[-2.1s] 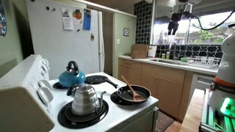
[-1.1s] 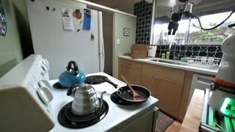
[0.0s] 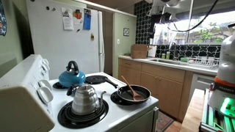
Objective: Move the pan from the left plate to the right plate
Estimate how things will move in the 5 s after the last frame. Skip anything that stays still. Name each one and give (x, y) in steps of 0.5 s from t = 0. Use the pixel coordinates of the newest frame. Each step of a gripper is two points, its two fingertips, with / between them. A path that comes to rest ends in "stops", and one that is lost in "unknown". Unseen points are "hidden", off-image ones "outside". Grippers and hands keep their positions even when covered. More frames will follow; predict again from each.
gripper: (152, 39)/(151, 38) (141, 41)/(141, 41) (140, 41)/(140, 41) (137, 46)/(138, 46) (134, 57)/(133, 58) (130, 66)/(123, 68) (126, 73)/(118, 75) (118, 74)/(111, 76) (118, 74)/(110, 76) (116, 77)/(108, 79) (116, 80)/(108, 82)

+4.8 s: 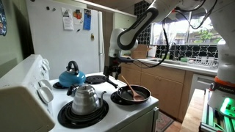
black frying pan: (132, 93) (132, 93) (132, 93) (132, 93) (132, 93) (132, 92) (130, 92) (130, 92) (129, 91) (127, 91) (121, 89)
wooden spoon: (134, 92) (134, 92) (134, 92) (134, 92) (134, 92) (133, 91) (132, 91) (132, 91) (131, 91) (128, 90) (123, 88)
gripper: (116, 80)/(107, 81) (116, 81)/(109, 83) (117, 83)/(111, 84) (117, 83)/(112, 85) (116, 82)/(111, 85) (113, 84)/(111, 85) (112, 83)/(110, 84) (112, 81)/(110, 82) (117, 79)/(115, 79) (120, 77)/(117, 78) (120, 77)/(117, 77)

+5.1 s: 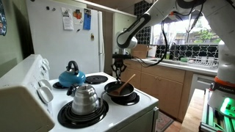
black frying pan: (119, 88) (116, 87) (114, 86) (113, 85) (113, 85) (111, 84) (108, 83) (105, 80) (102, 78) (100, 77) (99, 77)
wooden spoon: (121, 87) (120, 85) (118, 84) (117, 84) (117, 84) (116, 83) (112, 81) (109, 80) (105, 78) (102, 77) (100, 77)
gripper: (120, 77)/(117, 76) (120, 76)/(117, 76) (121, 76)/(118, 75) (121, 75)/(118, 75) (121, 75)/(118, 75) (120, 76)/(118, 75) (119, 74)/(117, 73) (118, 73)/(116, 72) (117, 72)/(115, 71) (115, 72)/(114, 71) (114, 72)/(113, 71)

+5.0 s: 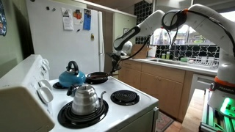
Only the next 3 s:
gripper: (114, 72)/(113, 71) (112, 72)/(112, 71) (112, 72)/(111, 71) (112, 70)/(110, 68) (111, 64)/(106, 61) (111, 54)/(102, 52) (123, 53)/(112, 51)

